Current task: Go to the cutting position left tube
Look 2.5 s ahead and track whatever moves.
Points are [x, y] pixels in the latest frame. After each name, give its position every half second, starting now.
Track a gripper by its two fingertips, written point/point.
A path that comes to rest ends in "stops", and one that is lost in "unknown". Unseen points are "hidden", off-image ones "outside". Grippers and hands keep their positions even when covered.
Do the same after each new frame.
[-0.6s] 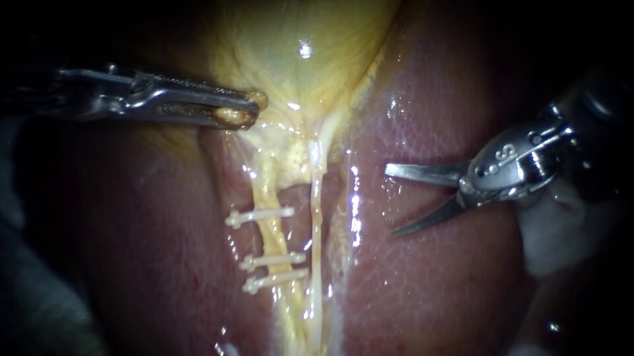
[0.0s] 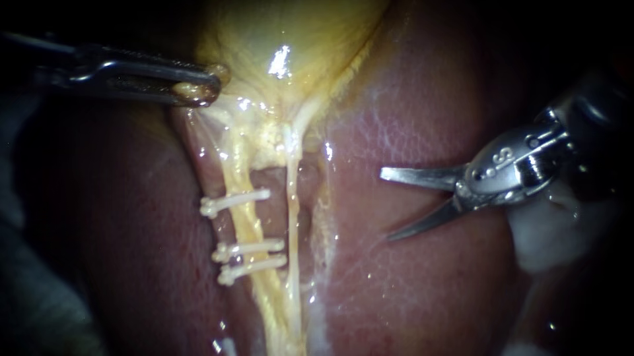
right gripper: [380, 173]/[385, 239] [311, 199]/[316, 261] [285, 201]/[286, 255] [263, 196]/[265, 245] [224, 206]/[231, 254] [185, 216]/[197, 263]

